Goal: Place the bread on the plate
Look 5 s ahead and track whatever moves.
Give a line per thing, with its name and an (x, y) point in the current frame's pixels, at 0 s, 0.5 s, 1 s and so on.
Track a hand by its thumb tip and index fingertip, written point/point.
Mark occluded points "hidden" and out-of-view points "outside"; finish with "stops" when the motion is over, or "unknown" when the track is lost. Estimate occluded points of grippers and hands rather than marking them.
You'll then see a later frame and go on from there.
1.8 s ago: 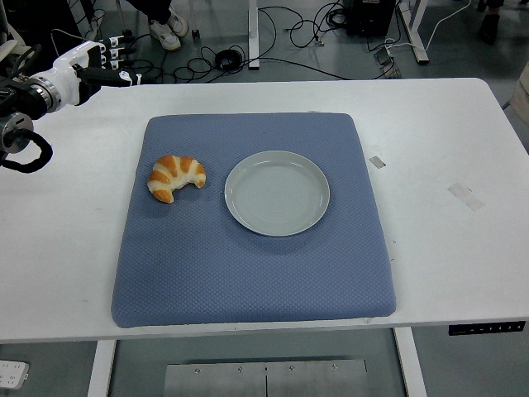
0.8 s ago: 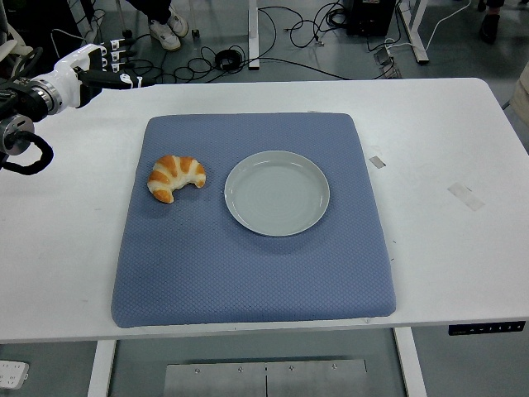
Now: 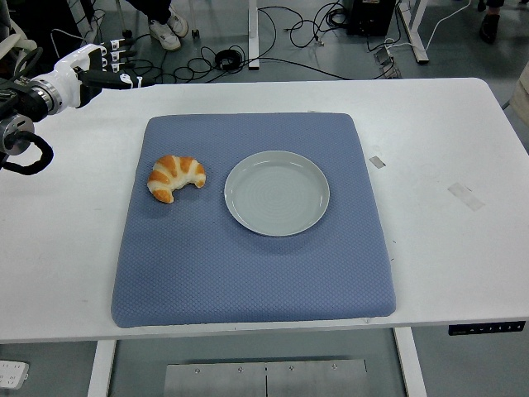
white and black robot hand: (156, 82)/(136, 41) (156, 82)/(136, 41) (156, 83)/(136, 42) (156, 84)/(136, 43) (159, 87)/(140, 46) (161, 88)/(142, 48) (165, 90)/(146, 50) stops

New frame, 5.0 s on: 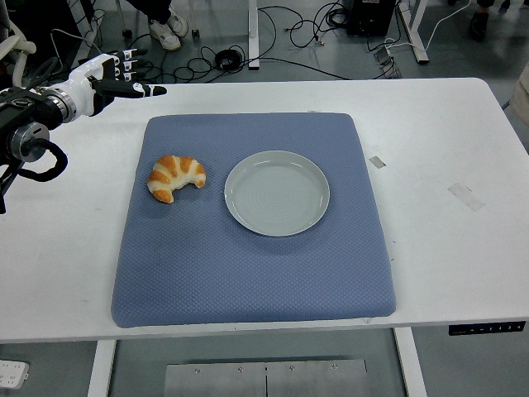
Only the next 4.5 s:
white and black robot hand: (167, 91)/(148, 51) (169, 93)/(150, 55) (170, 95)/(151, 55) (174, 109)/(163, 62) (177, 114)/(170, 64) (181, 113)/(178, 54) (171, 126)/(181, 66) (161, 159)/(183, 104) (166, 180)/(190, 132) (173, 183)/(195, 136)

